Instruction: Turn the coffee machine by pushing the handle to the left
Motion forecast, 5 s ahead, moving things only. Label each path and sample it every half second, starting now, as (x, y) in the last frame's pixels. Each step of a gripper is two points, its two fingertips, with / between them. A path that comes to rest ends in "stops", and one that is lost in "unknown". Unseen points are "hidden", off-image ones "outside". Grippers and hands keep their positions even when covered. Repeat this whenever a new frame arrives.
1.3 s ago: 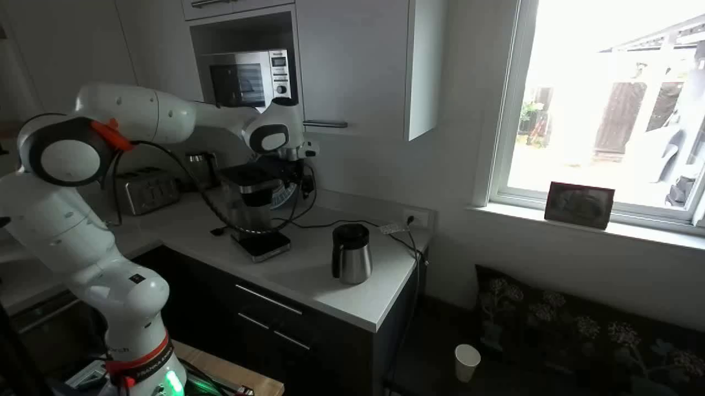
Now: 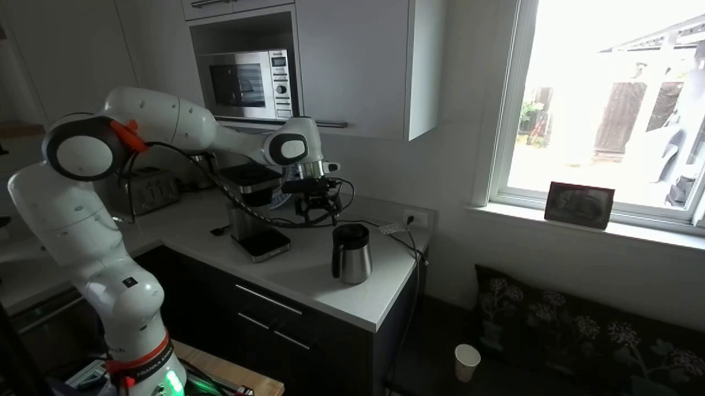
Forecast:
gripper: (335, 226)/(311, 227) (342, 243)/(317, 241) (344, 248)/(321, 243) (346, 251)/(330, 247) (343, 251)/(335, 250) (342, 250)/(334, 248) (338, 248)/(332, 245) (333, 246)/(330, 242) (329, 243)/(329, 239) (329, 241)/(331, 237) (331, 239)/(334, 236)

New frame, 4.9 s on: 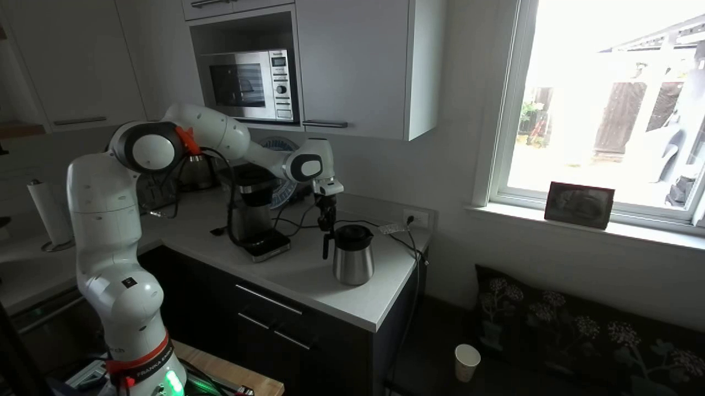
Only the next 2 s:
gripper: (330, 240)/(333, 236) (332, 239)/(336, 234) (330, 236)/(339, 226) (335, 229)/(341, 218) (345, 222)/(341, 212)

